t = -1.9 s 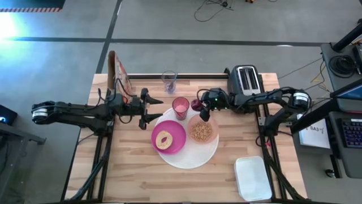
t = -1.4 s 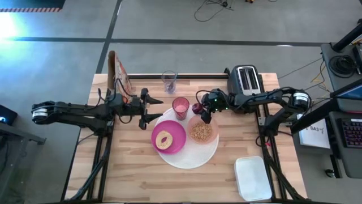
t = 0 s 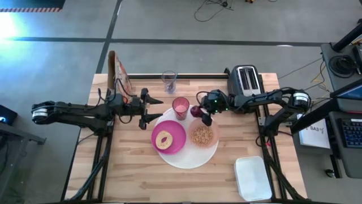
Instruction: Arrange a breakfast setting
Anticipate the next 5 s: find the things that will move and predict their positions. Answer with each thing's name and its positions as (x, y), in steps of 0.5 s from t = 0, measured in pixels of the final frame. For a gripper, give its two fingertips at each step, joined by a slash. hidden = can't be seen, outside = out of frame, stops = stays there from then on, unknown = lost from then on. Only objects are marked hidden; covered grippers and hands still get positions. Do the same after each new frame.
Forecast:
robot's left gripper: (163, 103)/(163, 113) (163, 103)/(163, 113) (163, 103)/(163, 113) (163, 103)/(163, 113) (163, 103)/(163, 113) (163, 103)/(163, 113) (163, 102)/(163, 113) (160, 92)/(164, 102) (160, 84)/(164, 93) (158, 78)/(164, 87) (154, 78)/(160, 87)
robot's right gripper: (196, 113)/(197, 106) (195, 111)/(197, 104) (193, 111)/(195, 104) (193, 111)/(195, 105) (193, 112)/(195, 104) (194, 113)/(195, 105) (198, 109)/(200, 100) (201, 102)/(203, 94) (196, 86)/(201, 81) (185, 76)/(191, 73) (176, 73)/(182, 71)

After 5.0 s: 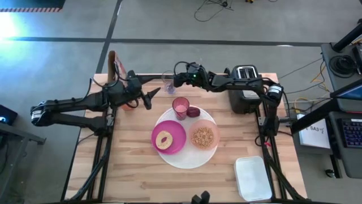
clear plastic cup: (169, 82) (169, 82) (169, 82) (169, 82) (169, 82) (169, 82) (169, 82) (167, 84) (165, 88) stops
spoon with teal handle: (173, 82) (173, 82) (173, 82) (173, 82) (173, 82) (173, 82) (173, 82) (171, 81) (169, 80) (173, 74) (173, 71)
robot's right gripper: (176, 73)/(182, 71) (176, 72)/(182, 70) (177, 72)/(181, 70) (177, 71)/(181, 70) (176, 70)/(180, 69) (177, 72)/(181, 70) (178, 71)/(180, 71) (178, 71)/(179, 71) (179, 67)/(179, 67) (183, 62)/(183, 62) (186, 58)/(186, 58)

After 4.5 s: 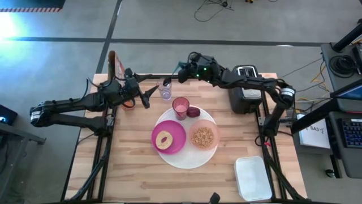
spoon with teal handle: (173, 74) (173, 71) (173, 74) (170, 81) (169, 82) (168, 82) (167, 82) (167, 83) (168, 85) (170, 86) (171, 87)
robot's left gripper: (152, 75)/(158, 85) (155, 77)/(160, 87) (161, 77)/(166, 88) (162, 76)/(168, 86) (165, 74)/(170, 82) (166, 76)/(169, 80) (168, 77)/(169, 79) (170, 80)/(170, 80) (171, 83)/(171, 83) (172, 85)/(172, 85) (173, 87)/(173, 88)
robot's right gripper: (183, 62)/(183, 62) (186, 58)/(186, 58) (186, 60)/(186, 60) (182, 69)/(182, 69) (182, 69)/(182, 69) (182, 69)/(182, 69) (181, 71)/(181, 71) (181, 73)/(181, 73) (184, 76)/(184, 76) stops

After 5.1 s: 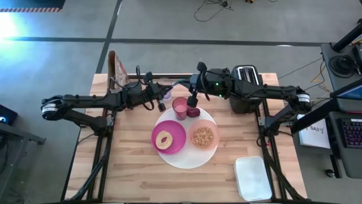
spoon with teal handle: (171, 87) (172, 87) (177, 89) (178, 107) (175, 117) (178, 115) (182, 112) (190, 108) (191, 106) (196, 101) (197, 102)
robot's left gripper: (173, 87)/(173, 88) (173, 87)/(173, 87) (176, 89)/(176, 89) (177, 102)/(177, 102) (173, 116)/(173, 116) (179, 118)/(179, 118) (183, 114)/(183, 114) (193, 108)/(193, 108) (193, 107)/(193, 107) (200, 102)/(200, 102) (201, 101)/(201, 101)
robot's right gripper: (185, 78)/(185, 77) (186, 77)/(186, 77) (190, 80)/(191, 77) (199, 88)/(201, 81) (201, 102)/(203, 98) (200, 107)/(202, 102) (208, 105)/(209, 98) (212, 100)/(212, 92) (219, 97)/(218, 88) (214, 101)/(213, 93) (212, 101)/(211, 95)

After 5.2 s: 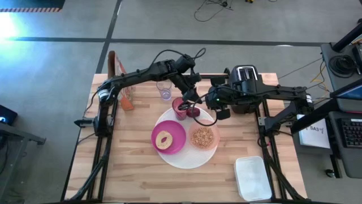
spoon with teal handle: (198, 102) (200, 103) (200, 102) (200, 108) (200, 123) (202, 126) stops
robot's left gripper: (201, 103)/(201, 103) (204, 103)/(204, 103) (204, 103)/(204, 103) (204, 103)/(204, 104) (204, 102)/(203, 103) (197, 106)/(195, 108) (183, 122)/(181, 124) (174, 119)/(173, 121) (162, 113)/(161, 116) (154, 110)/(153, 113) (146, 109)/(145, 113)
robot's right gripper: (212, 99)/(211, 94) (212, 99)/(211, 94) (212, 97)/(212, 97) (213, 97)/(213, 97) (214, 100)/(214, 100) (214, 102)/(214, 101) (214, 112)/(213, 107) (212, 117)/(213, 113) (201, 126)/(203, 123) (201, 124)/(204, 122) (200, 127)/(204, 125)

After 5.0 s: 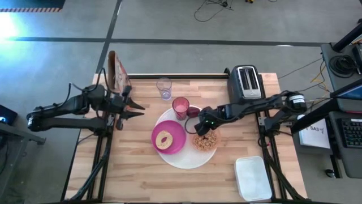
spoon with teal handle: (202, 126) (202, 126) (202, 126) (207, 123) (211, 120) (216, 117) (232, 126) (236, 123) (232, 121) (229, 124) (225, 130)
robot's left gripper: (146, 109)/(145, 113) (145, 109)/(144, 112) (145, 109)/(144, 112) (145, 109)/(144, 112) (145, 109)/(144, 112) (145, 109)/(144, 112) (148, 110)/(147, 113) (156, 107)/(155, 111) (158, 98)/(158, 102) (161, 99)/(161, 103) (161, 99)/(161, 103)
robot's right gripper: (200, 127)/(204, 125) (199, 130)/(201, 128) (199, 128)/(199, 128) (199, 124)/(199, 124) (201, 119)/(201, 119) (213, 113)/(213, 113) (227, 125)/(227, 125) (230, 126)/(230, 126) (234, 118)/(234, 118) (232, 122)/(231, 122) (227, 131)/(227, 131)

